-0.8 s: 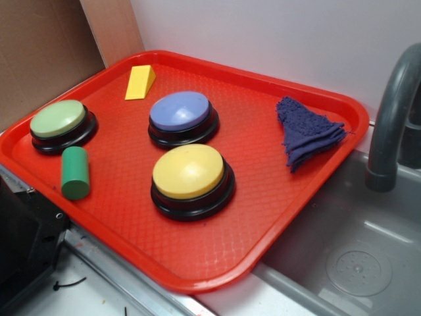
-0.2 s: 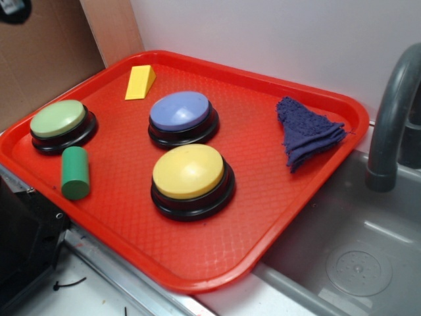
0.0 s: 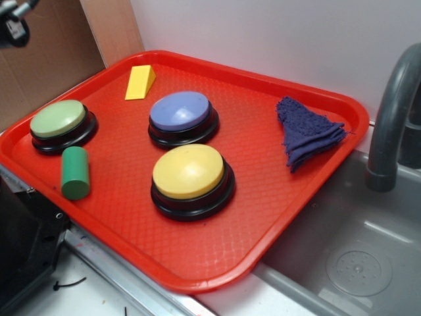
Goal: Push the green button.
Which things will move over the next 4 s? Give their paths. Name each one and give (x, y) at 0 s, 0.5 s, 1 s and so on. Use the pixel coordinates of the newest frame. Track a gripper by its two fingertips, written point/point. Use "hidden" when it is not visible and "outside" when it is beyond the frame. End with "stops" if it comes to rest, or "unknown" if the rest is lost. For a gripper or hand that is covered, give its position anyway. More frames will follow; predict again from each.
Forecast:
robot's right gripper: outside/(21, 44) (8, 87)/(49, 93) (27, 109)/(62, 119) (31, 114)/(65, 124) (35, 107)/(68, 116) (36, 89)/(70, 99) (32, 78)/(66, 88) (30, 73)/(64, 83) (28, 62)/(62, 72)

